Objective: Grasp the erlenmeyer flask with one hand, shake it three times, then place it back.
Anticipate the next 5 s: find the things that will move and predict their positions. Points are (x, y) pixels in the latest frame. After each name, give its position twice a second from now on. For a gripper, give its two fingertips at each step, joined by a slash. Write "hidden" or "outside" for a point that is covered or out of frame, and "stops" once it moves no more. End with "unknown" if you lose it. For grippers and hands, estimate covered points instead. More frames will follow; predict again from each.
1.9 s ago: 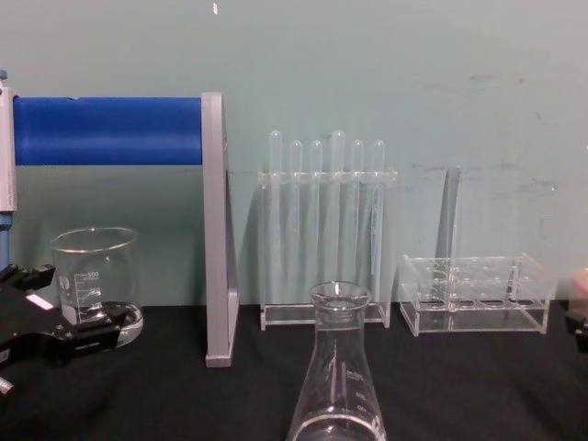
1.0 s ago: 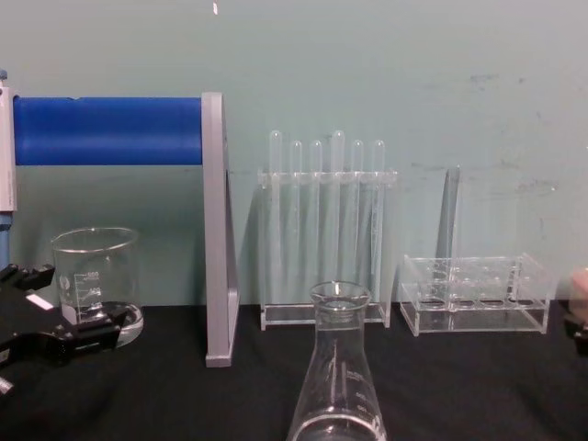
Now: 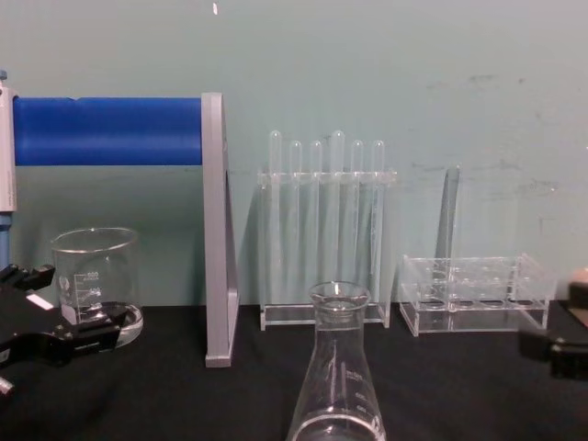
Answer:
robot's right gripper: (523, 337)/(572, 292) (449, 360)/(491, 308) (384, 369)/(426, 319) (328, 359)/(372, 313) (309, 348)/(354, 305) (303, 342)/(348, 299) (296, 344)/(342, 300) (297, 344)/(343, 300) (298, 343)/(344, 300) (301, 338)/(339, 303) (310, 330)/(331, 310)

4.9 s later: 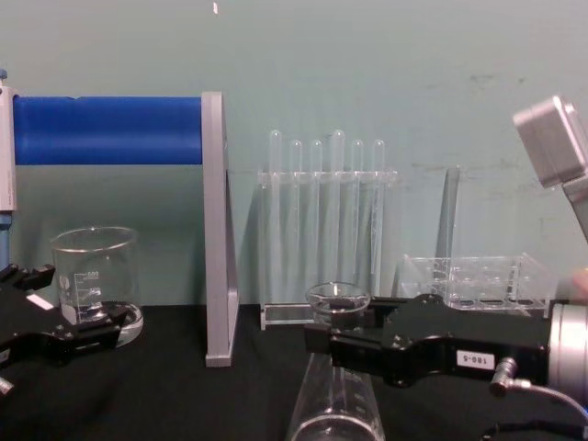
glass erlenmeyer flask: (335, 386) (343, 360) (350, 334) (403, 281) (462, 253) (400, 261) (296, 270) (338, 257) (519, 246) (475, 253) (467, 252)
robot's right gripper: (310, 330)/(331, 310) (310, 329)/(331, 310) (319, 287)/(343, 271) (385, 184)/(414, 179) (468, 170)/(501, 166) (428, 171)/(461, 166) (251, 193)/(284, 183) (323, 176)/(356, 169) (507, 168)/(543, 163) (465, 174)/(498, 168) (288, 192)/(319, 181)

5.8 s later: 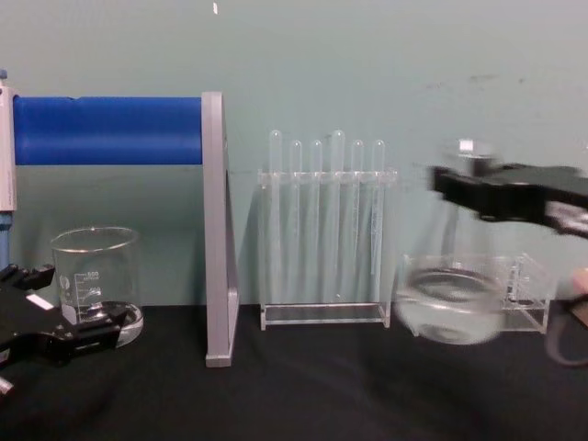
glass erlenmeyer flask: (454, 252) (511, 261) (393, 274) (333, 276) (460, 265) (543, 261) (480, 270) (370, 284) (311, 292) (333, 299) (351, 320)
robot's right gripper: (440, 175)/(472, 169) (542, 182)/(579, 177) (375, 193)/(406, 184) (276, 204)/(307, 193) (445, 182)/(477, 175) (575, 184)/outside (412, 195)/(443, 186) (276, 213)/(306, 201) (291, 208)/(321, 197) (311, 217)/(339, 206) (335, 244)/(361, 231)

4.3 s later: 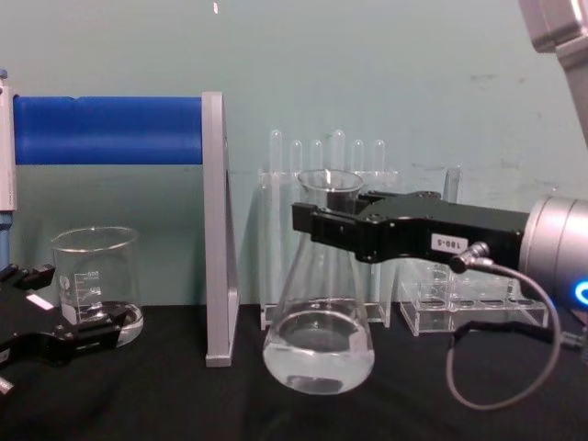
glass erlenmeyer flask: (322, 292) (349, 309) (355, 336) (358, 360) (355, 368) (351, 375) (348, 382) (350, 385) stops
robot's right gripper: (301, 211)/(329, 200) (327, 228)/(355, 216) (341, 267)/(366, 252) (334, 291)/(357, 274) (331, 302)/(354, 285) (326, 310)/(349, 292) (323, 319)/(345, 301) (324, 327)/(345, 309) (327, 328)/(348, 310) stops

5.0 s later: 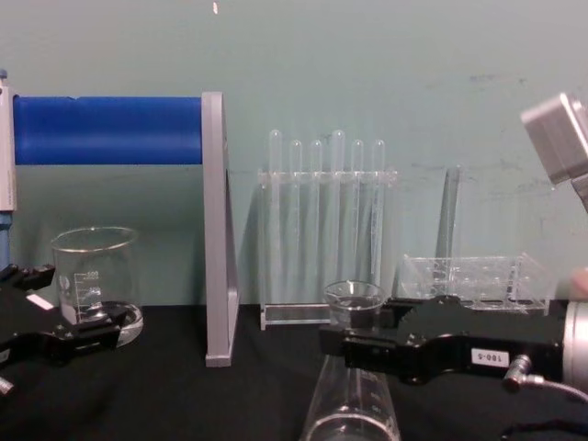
robot's right gripper: (325, 332)/(351, 310) (315, 342)/(362, 302) (315, 342)/(362, 301) (322, 348)/(369, 305) (394, 380)/(440, 331) (500, 295)/(562, 269) (477, 275)/(544, 259) (451, 322)/(515, 306) stops

